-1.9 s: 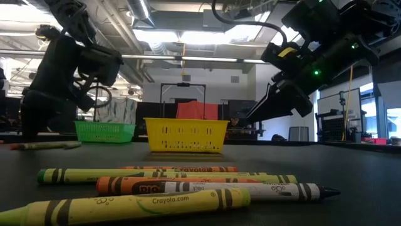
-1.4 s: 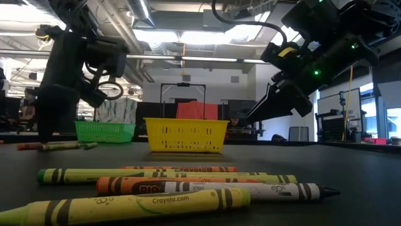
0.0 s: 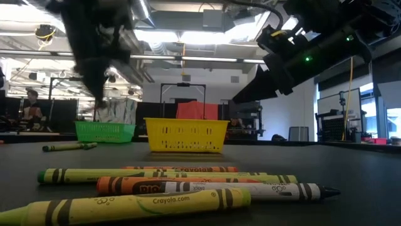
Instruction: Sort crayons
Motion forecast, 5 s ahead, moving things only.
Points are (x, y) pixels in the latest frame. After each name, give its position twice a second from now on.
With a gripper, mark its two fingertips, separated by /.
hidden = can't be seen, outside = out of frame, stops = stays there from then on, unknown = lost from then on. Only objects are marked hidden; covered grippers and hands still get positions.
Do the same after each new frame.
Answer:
red crayon: (100, 104) (127, 93) (110, 110) (105, 114) hidden hidden hidden hidden hidden hidden hidden
green crayon: (65, 148) (65, 148) (65, 148) (65, 148) (65, 148) (65, 148) (65, 148) (65, 148) (67, 148) (73, 140) (96, 117)
yellow-green crayon: (90, 146) (90, 146) (90, 146) (90, 146) (90, 146) (90, 146) (90, 146) (90, 146) (94, 146) (104, 146) (109, 146)
left gripper: (99, 106)/(103, 104) (128, 95)/(131, 93) (115, 109)/(118, 108) (109, 116)/(115, 109) (117, 112)/(127, 97) (130, 94)/(135, 89) (91, 115)/(96, 110) (65, 138)/(74, 134) (65, 147)/(71, 144) (68, 145)/(72, 142) (90, 121)/(94, 119)
right gripper: (234, 104)/(232, 99) (235, 108)/(233, 104) (234, 119)/(232, 115) (233, 120)/(231, 116) (232, 118)/(230, 114) (232, 117)/(229, 112) (232, 117)/(229, 112) (232, 117)/(229, 112) (232, 117)/(229, 112) (232, 116)/(229, 112) (229, 106)/(227, 101)

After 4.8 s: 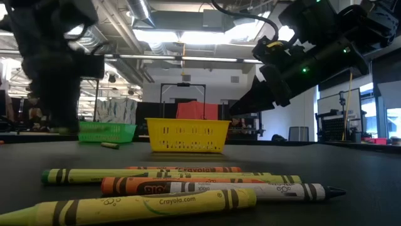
green crayon: (79, 130) (121, 99) (164, 67) (193, 52) (194, 53) (194, 48) (251, 51) (323, 58) hidden hidden hidden
left gripper: (72, 134)/(76, 131) (117, 103)/(120, 100) (162, 72)/(164, 69) (192, 58)/(194, 54) (194, 59)/(195, 55) (194, 56)/(195, 51) (194, 59)/(194, 54) (194, 64)/(193, 59) (194, 67)/(192, 62) (190, 73)/(188, 67) (189, 78)/(187, 72)
right gripper: (231, 116)/(229, 111) (225, 92)/(224, 86) (220, 69)/(220, 60) (215, 52)/(217, 40) (195, 42)/(191, 31) (188, 41)/(185, 34) (243, 49)/(241, 43) (312, 58)/(312, 52) outside outside outside

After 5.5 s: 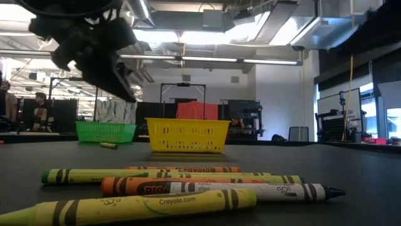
yellow-green crayon: (109, 146) (109, 146) (109, 146) (104, 145) (132, 105) (171, 57) (194, 27) (203, 14) (207, 15) (208, 17) (216, 27)
left gripper: (133, 104)/(135, 99) (117, 129)/(121, 125) (104, 150)/(110, 146) (103, 149)/(107, 147) (133, 107)/(137, 104) (171, 57)/(174, 52) (195, 19)/(197, 14) (205, 7)/(207, 3) (207, 6)/(209, 2) (207, 7)/(209, 2) (210, 22)/(210, 17)
right gripper: (328, 54)/(330, 50) (316, 85)/(312, 79) (307, 110)/(298, 102) (305, 111)/(296, 104) (278, 91)/(274, 85) (233, 50)/(230, 40) (213, 14)/(210, 6) (205, 3)/(203, 0) (201, 1)/(200, 0) (199, 3)/(198, 0) (206, 13)/(205, 9)

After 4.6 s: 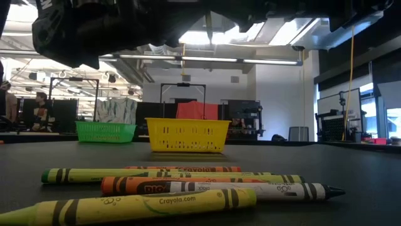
yellow-green crayon: (208, 17) (217, 30) (328, 38) hidden hidden hidden hidden hidden hidden hidden hidden
left gripper: (207, 8)/(209, 3) (211, 26)/(210, 20) (211, 43)/(211, 36) (211, 46)/(211, 40) (212, 47)/(211, 41) (195, 68)/(197, 62) (125, 95)/(127, 92) outside outside outside outside
right gripper: (198, 4)/(197, 0) (208, 16)/(207, 11) (307, 33)/(305, 27) outside outside outside (301, 80)/(298, 76) (291, 99)/(287, 95) (280, 117)/(277, 114) (278, 122)/(275, 118) (278, 122)/(274, 118)

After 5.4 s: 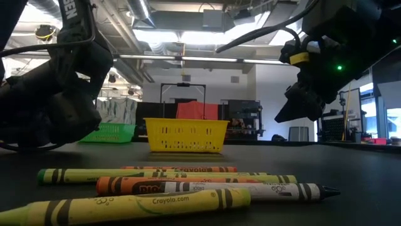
left gripper: outside outside outside (0, 135)/(0, 131) (0, 140)/(0, 135) (0, 143)/(0, 138) (0, 143)/(0, 139) (0, 143)/(0, 139) outside outside outside

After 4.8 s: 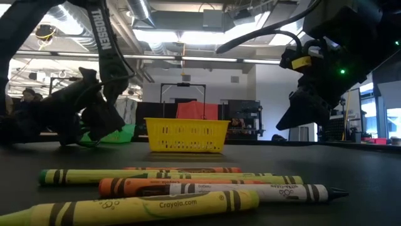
orange crayon: hidden hidden hidden hidden hidden hidden hidden hidden hidden (1, 131) (44, 106)
left gripper: outside outside outside outside outside outside outside outside outside (4, 132)/(7, 129) (54, 101)/(58, 99)
right gripper: (279, 131)/(276, 127) (279, 131)/(276, 127) (279, 131)/(276, 128) (279, 132)/(276, 129) (279, 132)/(276, 129) (279, 132)/(276, 129) (279, 132)/(276, 129) (279, 132)/(276, 129) (279, 133)/(276, 129) (279, 133)/(276, 129) (271, 121)/(268, 116)

